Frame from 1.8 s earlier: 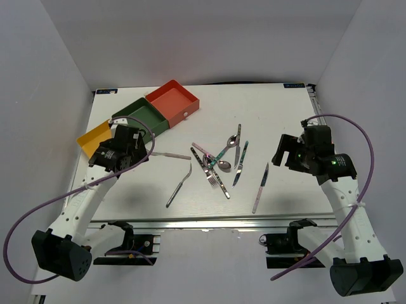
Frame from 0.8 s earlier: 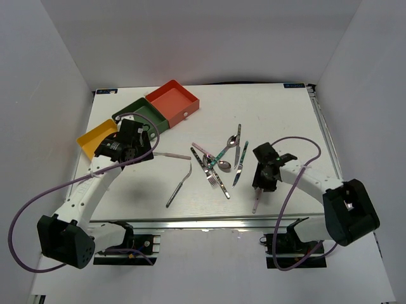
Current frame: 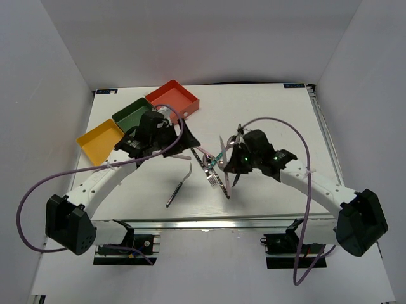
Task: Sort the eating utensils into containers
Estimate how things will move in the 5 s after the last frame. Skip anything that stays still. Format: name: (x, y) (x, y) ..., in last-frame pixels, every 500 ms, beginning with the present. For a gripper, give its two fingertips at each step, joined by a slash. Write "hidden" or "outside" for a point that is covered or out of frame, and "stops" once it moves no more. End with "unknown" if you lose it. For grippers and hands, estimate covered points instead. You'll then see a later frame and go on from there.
pink-handled knife: (225, 165) (202, 164) (197, 166) (127, 142) (116, 138) (107, 135) (103, 145) (103, 148) stops
robot's left gripper: (182, 149)/(198, 143) (195, 140)/(203, 135) (194, 140)/(194, 140) (107, 130)/(107, 130) (88, 132)/(88, 132) (85, 131)/(86, 128) (84, 132)/(89, 113) (112, 133)/(128, 118) (117, 163)/(137, 154) (118, 169)/(139, 161) (126, 160)/(147, 152)
robot's right gripper: (225, 170)/(226, 170) (201, 164)/(201, 164) (195, 164)/(204, 162) (216, 150)/(235, 151) (217, 156)/(235, 156) (216, 157)/(235, 156) (215, 159)/(233, 158) (201, 152)/(216, 146) (222, 146)/(234, 146) (242, 153)/(250, 154) (245, 155)/(245, 155)

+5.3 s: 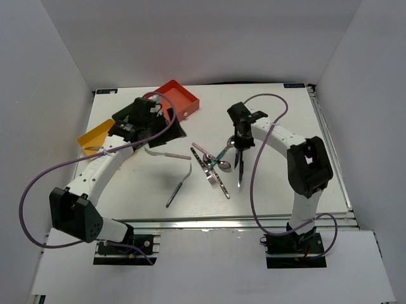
green-handled knife: (241, 163) (209, 154) (194, 150) (151, 136) (104, 131) (108, 141) (105, 148) hidden hidden hidden hidden
robot's left gripper: (167, 141)/(185, 134) (189, 126)/(202, 118) (195, 127)/(196, 126) (123, 113)/(124, 112) (80, 125)/(80, 124) (87, 137)/(88, 134) (84, 140)/(89, 125) (115, 137)/(131, 124) (115, 159)/(135, 149) (116, 161)/(136, 152) (126, 158)/(145, 148)
robot's right gripper: (241, 149)/(242, 149) (198, 139)/(199, 139) (192, 134)/(193, 134) (202, 125)/(219, 124) (214, 140)/(232, 140) (214, 141)/(231, 140) (213, 143)/(230, 141) (225, 149)/(243, 149) (241, 143)/(247, 143) (235, 142)/(240, 142) (241, 138)/(241, 138)

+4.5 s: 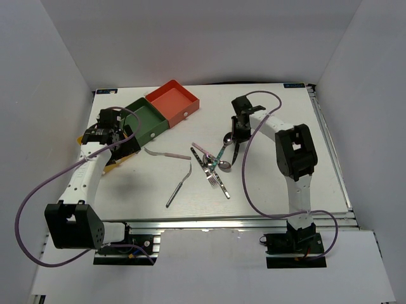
black-handled knife: (237, 144) (240, 143) (221, 143) (185, 141) (151, 138) (117, 135) (106, 139) (106, 145) stops
robot's left gripper: (116, 161)/(136, 152) (128, 157)/(147, 147) (180, 129)/(192, 119) (187, 124)/(191, 119) (165, 118)/(166, 117) (87, 122)/(87, 121) (84, 134)/(86, 128) (82, 128)/(91, 110) (164, 158)/(185, 155) (162, 188)/(179, 187) (170, 194)/(177, 194)
robot's right gripper: (235, 141)/(240, 142) (241, 138)/(241, 138) (212, 130)/(213, 130) (191, 134)/(192, 134) (193, 129)/(208, 129) (222, 131)/(238, 136) (223, 134)/(239, 138) (211, 145)/(228, 145) (234, 137)/(252, 141) (234, 151)/(251, 154) (232, 148)/(250, 151)

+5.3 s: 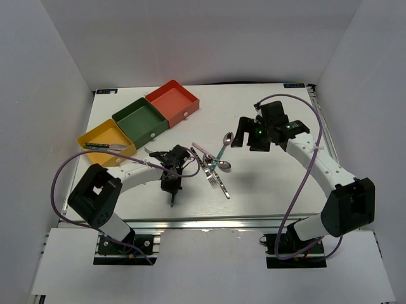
green-handled fork: (176, 184) (178, 130) (135, 110) (138, 119) (141, 122) hidden (145, 121) (145, 121) (145, 121) hidden (145, 121)
pink-handled fork: (167, 154) (167, 154) (167, 154) (167, 154) (167, 154) (167, 154) (167, 154) (168, 155) (168, 160) (158, 132) (145, 116)
robot's left gripper: (175, 192)/(175, 192) (177, 133)/(177, 133) (134, 112)/(134, 112) (136, 122)/(136, 122) (124, 108)/(143, 105) (151, 140)/(170, 131) (167, 152)/(179, 141) (172, 159)/(176, 155) (173, 171)/(174, 170) (164, 131)/(165, 131) (138, 108)/(139, 108)
robot's right gripper: (232, 145)/(250, 148) (232, 144)/(249, 147) (231, 143)/(248, 147) (232, 145)/(249, 148) (232, 149)/(249, 152) (233, 148)/(251, 151) (236, 154)/(254, 156) (238, 157)/(256, 158) (236, 155)/(254, 157) (233, 152)/(250, 155) (232, 153)/(249, 155)

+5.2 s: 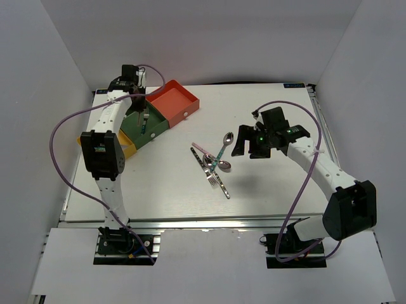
pink-handled fork: (140, 111) (136, 124) (138, 127) (138, 127) (138, 127) (138, 127) (138, 127) (138, 127) hidden hidden (138, 127)
black-handled fork: (204, 167) (204, 167) (204, 167) (204, 167) (204, 166) (200, 161) (199, 162) (193, 162) (178, 152) (157, 133) (138, 115)
robot's left gripper: (139, 111)/(140, 111) (132, 120)/(137, 121) (111, 125)/(132, 116) (126, 166)/(144, 155) (130, 166)/(149, 156) (128, 169)/(148, 160) (129, 168)/(149, 159) (152, 154)/(168, 142) (173, 136)/(181, 127) (175, 131)/(175, 131) (124, 94)/(125, 94)
robot's right gripper: (233, 154)/(250, 156) (232, 153)/(249, 156) (221, 155)/(238, 152) (214, 157)/(221, 155) (199, 171)/(206, 168) (192, 163)/(200, 158) (197, 161)/(201, 159) (190, 161)/(191, 161) (178, 152)/(179, 152) (172, 149)/(187, 147) (214, 139)/(231, 139)

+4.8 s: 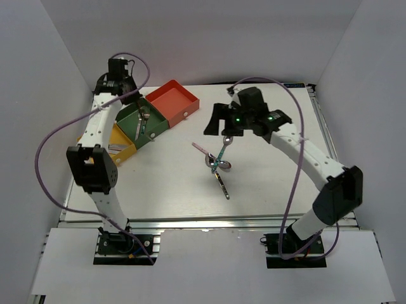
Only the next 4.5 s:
black-handled fork: (142, 120) (128, 103) (137, 116) (143, 115) (145, 114) stops
robot's left gripper: (138, 99)/(138, 99) (123, 88)/(124, 88) (122, 93)/(135, 91) (122, 96)/(142, 91) (126, 121)/(144, 111) (135, 113)/(151, 104) (135, 139)/(153, 128) (133, 155)/(151, 144) (136, 155)/(154, 145) (136, 155)/(155, 145)
robot's right gripper: (204, 133)/(220, 134) (219, 154)/(236, 153) (216, 153)/(233, 153) (215, 159)/(233, 159) (212, 152)/(229, 150) (222, 161)/(235, 159) (218, 158)/(226, 158) (223, 153)/(228, 153) (223, 154)/(230, 155) (219, 145)/(226, 147)

